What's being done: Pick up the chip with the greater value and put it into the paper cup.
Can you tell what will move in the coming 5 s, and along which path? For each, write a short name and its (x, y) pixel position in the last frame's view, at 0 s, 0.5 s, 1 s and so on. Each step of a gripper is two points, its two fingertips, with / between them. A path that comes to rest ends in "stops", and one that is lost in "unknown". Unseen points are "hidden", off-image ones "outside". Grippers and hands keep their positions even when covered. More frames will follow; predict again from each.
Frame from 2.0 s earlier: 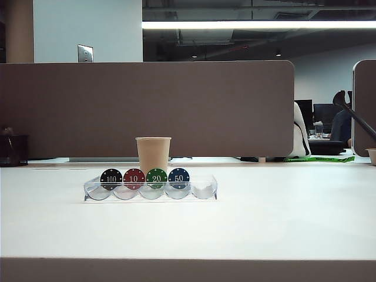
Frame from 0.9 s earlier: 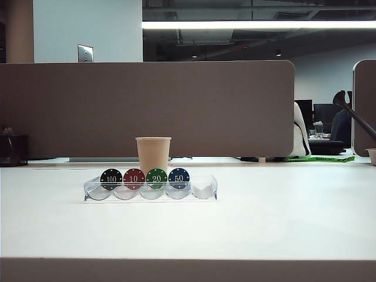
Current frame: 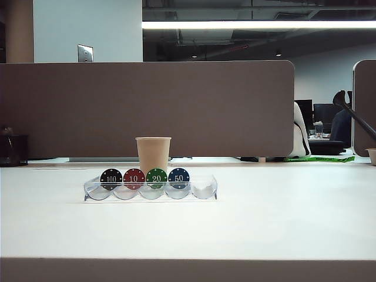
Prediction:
robot's left gripper: outside outside outside (12, 79)/(13, 79) (43, 65)/(44, 65) (39, 71)/(40, 71) (66, 106)/(67, 106) (91, 113)/(92, 114) (92, 135)/(92, 139) (97, 149)/(95, 156) (102, 155)/(100, 164)
robot's right gripper: outside outside outside (290, 68)/(290, 68) (248, 73)/(248, 73) (249, 75)/(249, 75) (245, 83)/(245, 83) (244, 84)/(244, 84) (245, 88)/(245, 88) (245, 95)/(245, 95) (244, 110)/(244, 110)

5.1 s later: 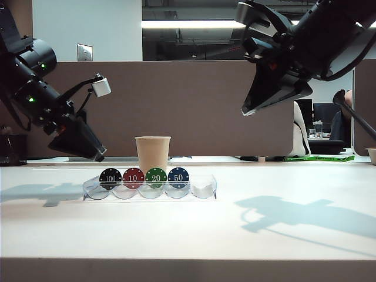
robot's left gripper: (103, 152)/(102, 161) (107, 158)/(107, 167) (115, 160)/(115, 168) (116, 159)/(116, 167) (115, 167)/(115, 174) (114, 171)/(114, 176) (114, 171)/(114, 177) (114, 172)/(114, 176) stops

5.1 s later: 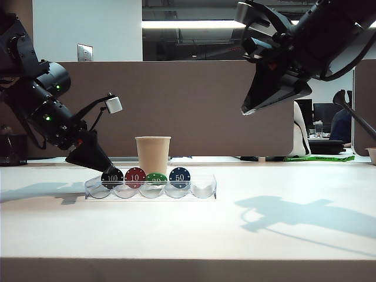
black 100 chip: (112, 178) (113, 178) (117, 157) (132, 123) (144, 110) (152, 118) (152, 125) hidden hidden hidden hidden
red 10 chip: (135, 178) (130, 183) stops
robot's left gripper: (114, 172)/(114, 173) (114, 172)/(114, 173) (117, 150)/(117, 150) (133, 109)/(133, 110) (142, 107)/(143, 108) (150, 113)/(151, 114) (150, 118)/(152, 119) (150, 117)/(152, 117) (130, 85)/(131, 85) (90, 71)/(91, 71) (84, 60)/(85, 60)
robot's right gripper: (243, 110)/(243, 110) (243, 110)/(243, 110) (243, 110)/(243, 110) (239, 101)/(239, 101) (237, 113)/(237, 113) (237, 113)/(237, 113) (237, 113)/(237, 113) (237, 112)/(237, 112) (262, 84)/(262, 84) (336, 46)/(336, 46) outside

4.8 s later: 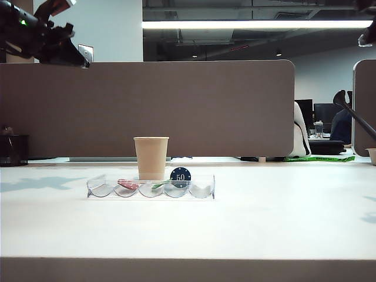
robot's left gripper: (86, 64)/(87, 64) (74, 55)/(76, 55) (59, 15)/(60, 14) outside outside outside outside outside outside outside outside
robot's right gripper: (364, 41)/(364, 41) outside outside outside outside outside outside outside outside outside outside

